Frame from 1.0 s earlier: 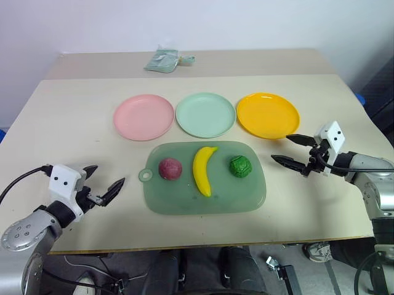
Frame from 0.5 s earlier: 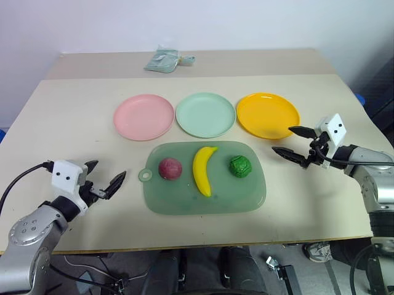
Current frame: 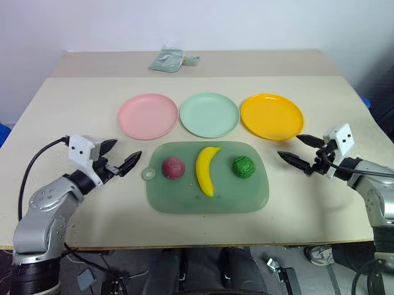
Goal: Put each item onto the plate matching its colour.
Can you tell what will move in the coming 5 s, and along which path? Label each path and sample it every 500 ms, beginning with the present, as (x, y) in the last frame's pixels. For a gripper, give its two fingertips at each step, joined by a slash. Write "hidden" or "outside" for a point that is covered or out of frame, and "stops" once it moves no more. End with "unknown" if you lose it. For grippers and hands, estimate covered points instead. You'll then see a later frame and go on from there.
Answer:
dark red round fruit: (173, 168) (173, 168) (172, 161) (145, 114) (141, 119) (139, 120) (139, 120) (138, 120) (138, 120) stops
yellow banana: (204, 170) (204, 170) (204, 170) (208, 170) (206, 170) (205, 170) (200, 164) (191, 154) (185, 136) (259, 106) (268, 118)
left gripper: (118, 140)/(142, 151) (171, 147)/(185, 170) (167, 150)/(180, 166) (138, 107)/(154, 115) (106, 91)/(134, 93) (138, 147)/(157, 165) (144, 157)/(161, 179) (144, 157)/(162, 178) (143, 156)/(163, 178) (151, 154)/(170, 175) (155, 154)/(174, 177)
right gripper: (296, 136)/(277, 152) (272, 160)/(260, 186) (265, 158)/(252, 184) (249, 143)/(234, 168) (242, 141)/(225, 165) (219, 145)/(203, 168) (207, 148)/(192, 166) (201, 150)/(189, 164) (197, 141)/(187, 152) (258, 102)/(252, 116) (265, 96)/(249, 108)

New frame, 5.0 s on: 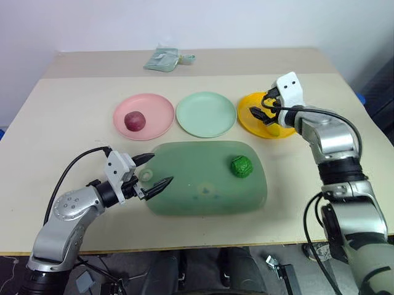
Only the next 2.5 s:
green toy cabbage: (241, 167) (241, 167) (240, 166) (209, 112) (207, 113) (205, 114)
left gripper: (155, 154)/(174, 177) (157, 158)/(174, 180) (166, 164)/(182, 188) (162, 161)/(180, 183) (121, 162)/(146, 177) (91, 163)/(120, 175)
right gripper: (265, 96)/(249, 108) (247, 144)/(236, 167) (244, 156)/(236, 175) (215, 108)/(206, 121) (242, 118)/(230, 135) (265, 128)/(251, 147)

